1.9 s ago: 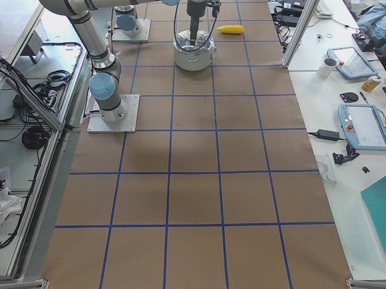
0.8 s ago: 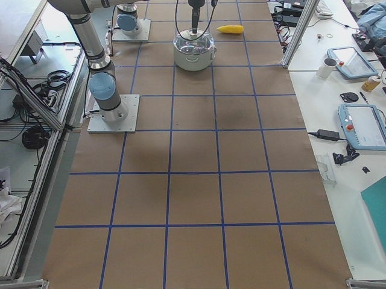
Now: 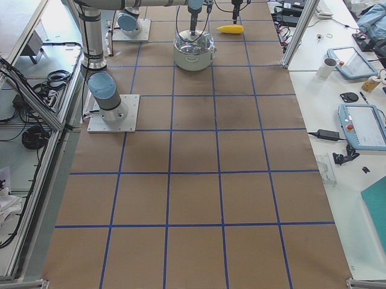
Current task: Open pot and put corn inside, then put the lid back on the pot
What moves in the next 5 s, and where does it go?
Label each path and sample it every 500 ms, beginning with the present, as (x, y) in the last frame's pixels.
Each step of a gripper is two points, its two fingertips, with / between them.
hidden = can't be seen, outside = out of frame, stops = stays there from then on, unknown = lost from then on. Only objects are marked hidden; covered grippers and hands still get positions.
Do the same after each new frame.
yellow corn cob: (230, 29) (230, 29) (230, 29) (228, 24) (224, 16) (220, 11) (210, 21) (201, 31) (194, 39) (194, 44) (194, 46)
robot's left gripper: (236, 17)/(234, 24) (234, 23)/(233, 29) (232, 28)/(232, 33) (229, 27)/(230, 30) (225, 14)/(226, 17) (220, 11)/(221, 14) (206, 23)/(206, 25) (196, 35)/(196, 38) (196, 40)/(196, 43) (196, 35)/(197, 42) (200, 24)/(201, 33)

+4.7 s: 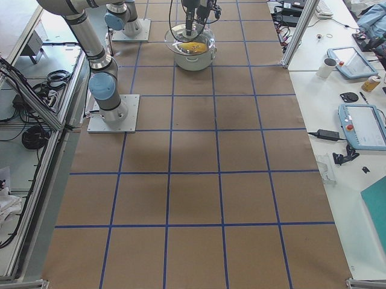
robot's left gripper: (196, 32)/(198, 40) (204, 16)/(205, 25) outside outside stops

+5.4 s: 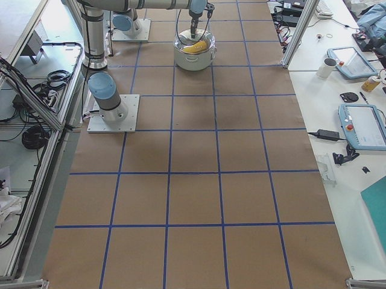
robot's right gripper: (195, 35)/(193, 39) (194, 35)/(193, 39) (194, 35)/(192, 39) (194, 34)/(193, 39) (198, 26)/(196, 36) (200, 22)/(197, 33) (199, 26)/(196, 37) stops

